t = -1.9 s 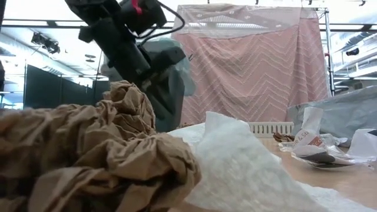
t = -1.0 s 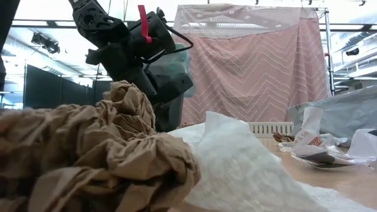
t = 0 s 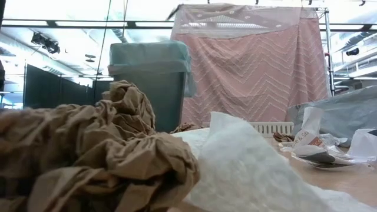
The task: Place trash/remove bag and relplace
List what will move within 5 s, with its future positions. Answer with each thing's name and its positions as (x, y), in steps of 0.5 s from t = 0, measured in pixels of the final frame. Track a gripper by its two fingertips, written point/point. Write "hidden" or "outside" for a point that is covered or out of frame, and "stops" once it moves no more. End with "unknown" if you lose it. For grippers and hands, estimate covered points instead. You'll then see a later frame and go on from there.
pinkish wrapper: hidden hidden hidden hidden hidden hidden hidden hidden (219, 98) (192, 9) (173, 34)
robot's left gripper: outside outside outside (165, 26)/(166, 25) outside outside outside outside outside outside outside
robot's right gripper: outside outside outside outside outside outside (227, 85)/(233, 88) (214, 128)/(220, 128) (219, 106)/(219, 106) (185, 4)/(185, 4) (167, 40)/(170, 41)

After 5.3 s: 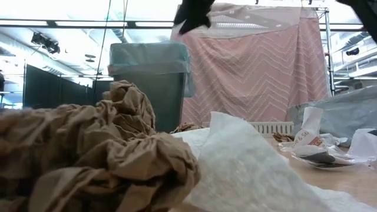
robot's left gripper: outside outside outside outside outside outside outside outside outside outside (120, 80)/(121, 69)
robot's right gripper: (174, 24)/(179, 32) (202, 56)/(204, 60) (191, 112)/(198, 114) (188, 118)/(196, 119) (187, 132)/(195, 133) (193, 130)/(194, 131) (209, 43)/(209, 43) (176, 17)/(176, 17) (164, 38)/(169, 43) outside outside

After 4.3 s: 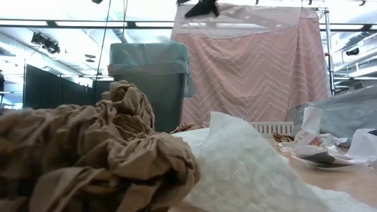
large crumpled brown paper: (94, 156) (94, 156) (94, 156) (95, 156) (95, 156) (100, 157) stops
white paper towel: (247, 167) (247, 167) (247, 167) (252, 164) (259, 159) (268, 159) (268, 159) (268, 159) (277, 162) (286, 166) (288, 166)
flat cardboard piece: hidden hidden hidden hidden (135, 121) hidden hidden hidden hidden (184, 14) hidden
robot's left gripper: outside (128, 48)/(128, 37) (95, 130)/(98, 121) (94, 137)/(97, 127) (105, 145)/(106, 145) (137, 70)/(137, 69) (108, 120)/(103, 103) (96, 157)/(88, 133) (101, 169)/(100, 168) (153, 63)/(153, 62) outside
robot's right gripper: (176, 5)/(184, 16) outside outside outside outside outside outside outside outside outside outside

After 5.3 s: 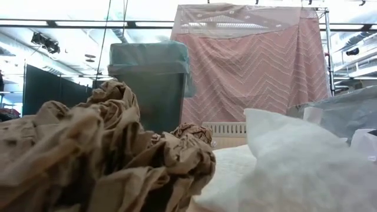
robot's left gripper: outside (137, 22)/(137, 22) (148, 34)/(149, 34) (105, 18)/(102, 10) (53, 58)/(40, 45) (38, 88)/(22, 77) (31, 126)/(12, 119) (12, 173)/(7, 173) (136, 48)/(136, 47) (173, 1)/(174, 1) (163, 40)/(164, 38)

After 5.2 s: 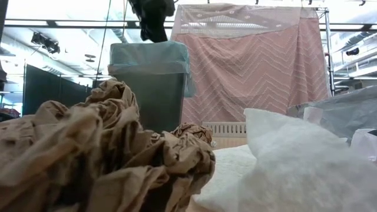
robot's left gripper: (166, 49)/(167, 46) (154, 16)/(155, 5) outside outside outside outside outside outside outside stops
robot's right gripper: outside outside/(281, 6) (297, 92)/(292, 100) (283, 121)/(282, 125) (285, 152)/(285, 151) (220, 44)/(221, 44) (166, 26)/(166, 26) (168, 34)/(175, 41) outside/(259, 7) (340, 102)/(320, 106) (330, 145)/(323, 144)

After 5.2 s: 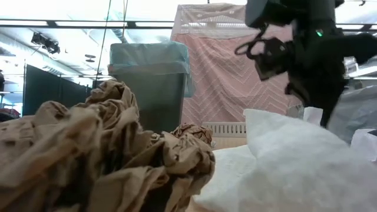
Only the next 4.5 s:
white paper scrap: hidden (203, 4) (178, 17) hidden hidden hidden hidden hidden hidden hidden
crumpled brown paper ball: (188, 136) (188, 136) (188, 136) (188, 136) (188, 136) (188, 136) (191, 133) (201, 122) hidden hidden
robot's left gripper: outside outside outside outside outside (116, 3)/outside stops
robot's right gripper: (317, 135)/(317, 135) (206, 3)/(206, 3) (178, 14)/(178, 14) (162, 33)/(166, 39) (193, 9)/(191, 26) (187, 79)/(189, 93) (182, 127)/(186, 135) (193, 111)/(194, 112) outside (166, 33)/(169, 36)

